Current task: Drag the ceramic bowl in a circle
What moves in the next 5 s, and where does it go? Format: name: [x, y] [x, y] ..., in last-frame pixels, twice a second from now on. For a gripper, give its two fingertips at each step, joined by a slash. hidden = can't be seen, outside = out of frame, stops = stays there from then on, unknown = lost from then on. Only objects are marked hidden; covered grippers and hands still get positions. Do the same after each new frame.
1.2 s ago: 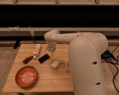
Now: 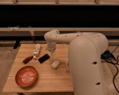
red ceramic bowl: [26, 77] [26, 77] [26, 77] [26, 77] [26, 77] [26, 77] [26, 77] [26, 77] [27, 76] [31, 72] [33, 73]
robot's right gripper: [54, 59]/[45, 52] [54, 59]/[45, 52] [54, 59]/[45, 52] [54, 59]/[45, 52] [50, 64]/[39, 58] [46, 72]/[33, 68] [42, 79]/[28, 78] [43, 80]/[30, 80] [40, 78]/[35, 78] [39, 74]/[38, 74] [43, 74]/[42, 74]

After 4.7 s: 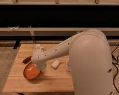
red ceramic bowl: [32, 70] [33, 75] [28, 80] [24, 83] [21, 78] [20, 71] [28, 65] [33, 67] [35, 71] [31, 78] [28, 80]
robot's right gripper: [41, 72]/[40, 72] [43, 76]/[42, 76] [42, 82]/[41, 82] [33, 83]/[32, 83] [28, 78]/[27, 79] [30, 70]/[29, 70] [37, 65]/[36, 65] [43, 68]/[42, 68] [45, 71]/[44, 71] [41, 78]/[40, 78] [41, 78]/[34, 80]

